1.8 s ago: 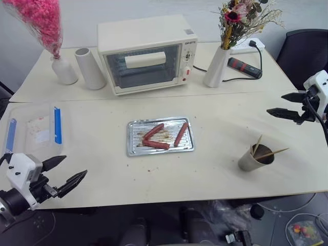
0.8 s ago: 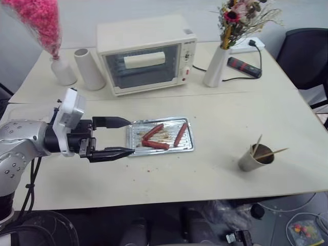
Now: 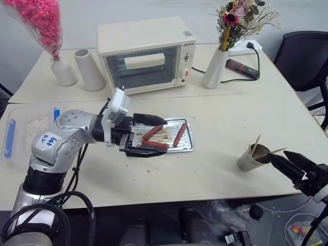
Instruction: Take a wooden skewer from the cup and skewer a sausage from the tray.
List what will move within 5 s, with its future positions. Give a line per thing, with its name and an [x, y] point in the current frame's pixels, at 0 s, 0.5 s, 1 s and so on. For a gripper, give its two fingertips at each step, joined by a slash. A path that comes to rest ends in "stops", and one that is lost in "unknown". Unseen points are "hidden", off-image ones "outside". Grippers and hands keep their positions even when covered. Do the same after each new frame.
wooden skewer: [265, 156] [264, 155] [267, 150] [276, 119] [242, 85] [175, 93] [167, 92] [165, 90] [166, 90] [152, 96] [135, 104]
left gripper: [168, 122]/[167, 152] [169, 122]/[168, 152] [169, 120]/[169, 149] [168, 112]/[170, 140] [158, 98]/[168, 123] [147, 92]/[163, 113] [153, 91]/[163, 104] [155, 90]/[163, 102] [158, 95]/[163, 99] [145, 102]/[148, 105] [126, 110]/[130, 113]
right gripper: [283, 151]/[267, 154] [275, 147]/[268, 149] [277, 140]/[274, 141] [293, 102]/[291, 105] [264, 61]/[263, 65] [192, 73]/[190, 75] [184, 71]/[182, 74] [183, 68]/[181, 71] [186, 65]/[184, 68] [185, 83]/[183, 86] [183, 106]/[181, 109]

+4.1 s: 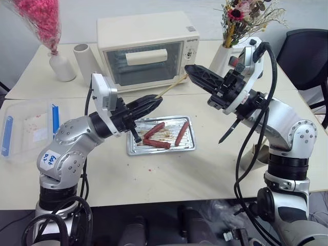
wooden skewer: [167, 90] [149, 98] [131, 106] [117, 112] [118, 109] [119, 106] [119, 104] [121, 103] [121, 104] [121, 115] [132, 132]
red sausage: [181, 134] [181, 134] [181, 134] [181, 134] [179, 135] [176, 136] [174, 136] [174, 136] [173, 135] [174, 129] [188, 124]
left gripper: [159, 96]/[163, 98] [141, 104]/[144, 106] [122, 111]/[126, 114] [108, 116]/[112, 120] [108, 114]/[112, 118] [108, 112]/[111, 116] [109, 111]/[112, 114] [110, 109]/[113, 113] [110, 110]/[113, 114] [111, 119]/[114, 123] [118, 134]/[121, 139]
right gripper: [186, 65]/[184, 68] [184, 88]/[183, 91] [183, 110]/[181, 114] [180, 128]/[178, 132] [177, 130]/[175, 134] [175, 132]/[172, 135] [173, 134]/[170, 137] [175, 134]/[170, 138] [174, 133]/[170, 138] [175, 127]/[173, 132] [189, 119]/[188, 128]

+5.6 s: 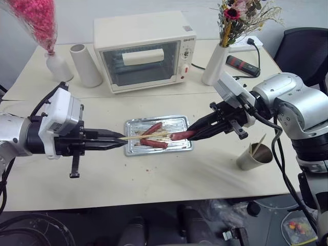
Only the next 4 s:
wooden skewer: [140, 136] [135, 136] [136, 136] [137, 136] [143, 132] [139, 126] [83, 119] [21, 123] [31, 134]
red sausage: [186, 135] [186, 133] [184, 134] [181, 132] [177, 129] [166, 120] [102, 104] [30, 105] [34, 123]
left gripper: [126, 137]/[128, 142] [122, 136]/[124, 141] [122, 136]/[124, 141] [123, 136]/[125, 141] [129, 132]/[131, 137] [125, 128]/[127, 133] [73, 127]/[76, 130] [15, 132]/[16, 140] [18, 136]/[15, 162]
right gripper: [188, 130]/[187, 139] [188, 128]/[187, 138] [186, 129]/[185, 138] [182, 127]/[181, 136] [178, 124]/[177, 134] [174, 112]/[174, 124] [170, 87]/[170, 106] [169, 76]/[167, 100] [167, 74]/[167, 100]

